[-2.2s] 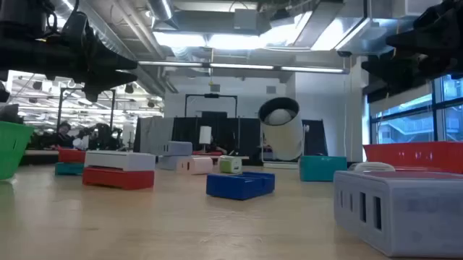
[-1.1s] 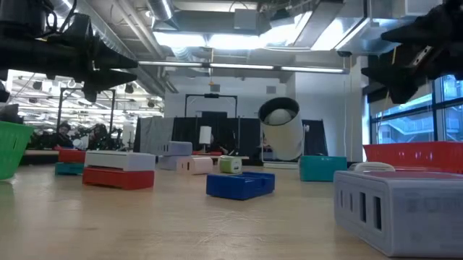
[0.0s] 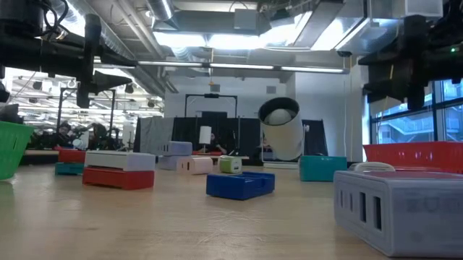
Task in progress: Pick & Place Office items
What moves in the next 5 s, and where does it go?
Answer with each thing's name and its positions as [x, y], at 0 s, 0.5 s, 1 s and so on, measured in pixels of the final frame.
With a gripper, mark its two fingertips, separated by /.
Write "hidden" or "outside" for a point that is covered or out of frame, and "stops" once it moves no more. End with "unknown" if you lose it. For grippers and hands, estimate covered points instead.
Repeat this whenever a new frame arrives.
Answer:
robot's left gripper: [132, 81]/[136, 67] [131, 82]/[136, 69] [136, 75]/[140, 56] [142, 65]/[147, 48] [144, 63]/[149, 45] [144, 63]/[149, 45] [144, 64]/[149, 47] [144, 68]/[150, 51] [144, 69]/[150, 53] [143, 71]/[150, 58] [140, 72]/[148, 61]
robot's right gripper: [358, 64]/[363, 86] [359, 55]/[363, 83] [356, 55]/[360, 84] [342, 37]/[348, 64] [323, 60]/[324, 79] [338, 114]/[327, 127] [343, 145]/[324, 150] [339, 156]/[323, 160] [340, 168]/[328, 168] [334, 179]/[324, 177] [331, 179]/[330, 179]

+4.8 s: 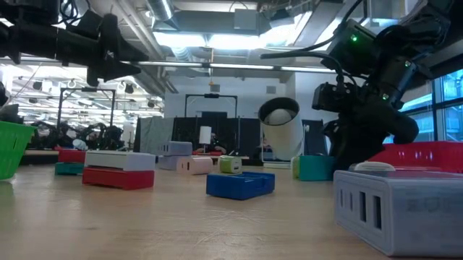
teal digital clock: [321, 168] [322, 169] [324, 169] [324, 169] [325, 169] [326, 169] [330, 163] [289, 101] [248, 40] stops
green and white USB charger: [304, 168] [300, 168] [296, 168] stops
robot's left gripper: [141, 71]/[149, 60] [139, 72]/[148, 62] [139, 72]/[147, 62] [138, 72]/[147, 62] [135, 74]/[145, 63] [141, 74]/[149, 58] [145, 73]/[150, 55] [151, 68]/[152, 46] [172, 54]/[175, 34] [223, 56]/[227, 38] [250, 54]/[254, 35]
robot's right gripper: [331, 179]/[326, 177] [333, 179]/[332, 180] [327, 144]/[325, 148] [322, 152]/[329, 158] [313, 162]/[331, 169] [311, 176]/[327, 180] [316, 176]/[320, 177] [266, 87]/[269, 91] [236, 35]/[238, 40] [237, 38]/[238, 43] [234, 27]/[235, 32]

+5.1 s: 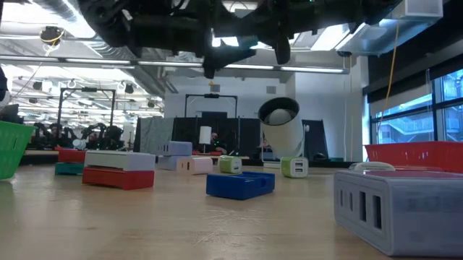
teal digital clock: [246, 38] [247, 38] [247, 38] [241, 53] hidden hidden hidden hidden hidden hidden hidden
robot's left gripper: [257, 51]/[260, 31] [260, 44]/[262, 36] [260, 44]/[261, 38] [255, 64]/[256, 58] [171, 26]/[173, 12] outside outside outside outside [139, 49]/[151, 30] [162, 47]/[171, 35]
robot's right gripper: [234, 27]/[235, 32] [234, 25]/[235, 30] [234, 25]/[235, 31] [253, 4]/[254, 29] [287, 13]/[286, 37] [293, 28]/[290, 49] [293, 29]/[290, 48] [293, 29]/[290, 48] [283, 60]/[292, 77] [281, 111]/[296, 125] [285, 147]/[309, 158]

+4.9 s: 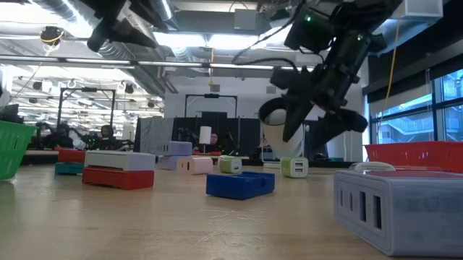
green and white USB charger: [294, 168] [298, 167] [302, 167] [291, 139] [271, 59] [276, 6] [319, 42] [389, 105] [423, 140] [420, 154] hidden
robot's left gripper: [159, 46]/[169, 33] [167, 57]/[174, 48] [169, 64]/[175, 58] [168, 66]/[175, 61] [172, 55]/[180, 48] [175, 44]/[184, 36] [168, 45]/[178, 38] [164, 46]/[175, 40] [164, 47]/[174, 41] [164, 47]/[174, 41] [169, 49]/[179, 42]
robot's right gripper: [286, 142]/[308, 153] [277, 163]/[303, 174] [286, 171]/[302, 175] [284, 161]/[296, 166] [248, 32]/[254, 43] outside [309, 51]/[316, 59] [376, 110]/[387, 113] [401, 153]/[416, 155] [396, 160]/[412, 162] [391, 157]/[416, 162]

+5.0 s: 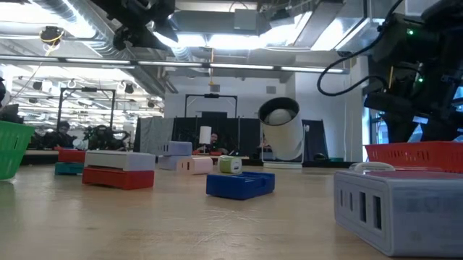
red rectangular stamp: [84, 156] [84, 156] [84, 156] [84, 156] [84, 156] [84, 156] [84, 156] [84, 156] [84, 156] [87, 154] [128, 120]
robot's left gripper: [169, 49]/[179, 42] [181, 69]/[187, 51] [118, 106]/[101, 94] [110, 138]/[87, 136] [110, 147]/[87, 149] [108, 154]/[84, 157] [105, 154]/[85, 157] [103, 157]/[85, 159] [105, 157]/[88, 158] [105, 156]/[91, 158] [145, 117]/[134, 120]
robot's right gripper: [391, 157]/[416, 162] [362, 127]/[383, 134] [338, 94]/[357, 104] [333, 85]/[351, 97] [330, 84]/[348, 95] stops

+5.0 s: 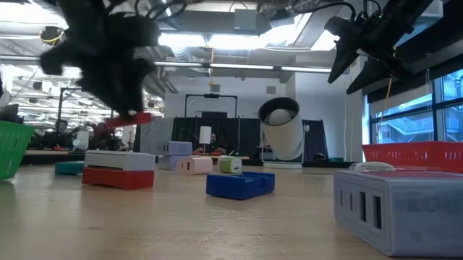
red rectangular stamp: [128, 120] [225, 30] hidden [177, 9] hidden hidden hidden hidden hidden hidden hidden
robot's left gripper: [145, 117]/[134, 120] [229, 30]/[233, 22] outside outside [27, 77]/[45, 52] outside outside outside [97, 99]/[105, 93] [112, 142]/[93, 142] [104, 176]/[82, 180]

